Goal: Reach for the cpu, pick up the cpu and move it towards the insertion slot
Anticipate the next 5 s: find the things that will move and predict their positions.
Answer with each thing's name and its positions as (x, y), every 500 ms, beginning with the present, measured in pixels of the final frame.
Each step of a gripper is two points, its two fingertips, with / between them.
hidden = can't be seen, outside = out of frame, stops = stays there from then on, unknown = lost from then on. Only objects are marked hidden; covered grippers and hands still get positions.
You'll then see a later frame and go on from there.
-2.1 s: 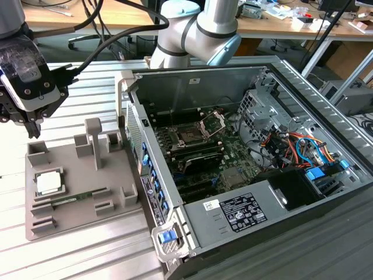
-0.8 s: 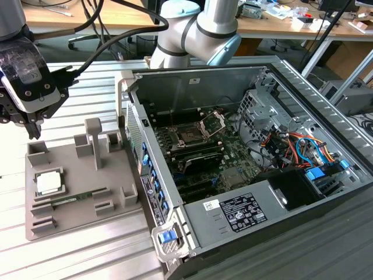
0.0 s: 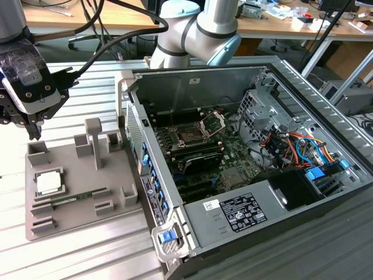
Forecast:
gripper: (35, 132)/(35, 132) (35, 133)/(35, 133) (36, 133)/(35, 133) (36, 133)/(35, 133) (36, 134)/(35, 134) (36, 134)/(36, 134) (37, 136)/(37, 136) (39, 142)/(39, 142) stops

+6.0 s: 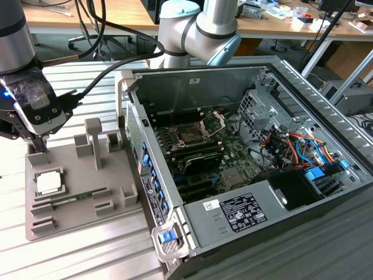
gripper: (41, 145)/(40, 145) (41, 146)/(40, 146) (42, 148)/(41, 148) (42, 149)/(42, 149) (42, 150)/(42, 150) (43, 150)/(42, 150) stops

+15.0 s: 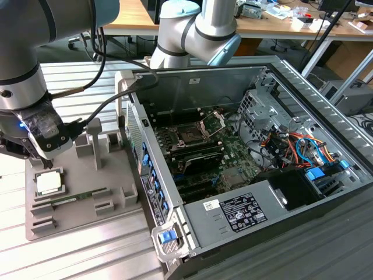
gripper: (47, 162)/(47, 162) (48, 163)/(47, 163) (49, 165)/(48, 166) (49, 166)/(49, 166) (49, 167)/(49, 167) (49, 167)/(49, 167) stops

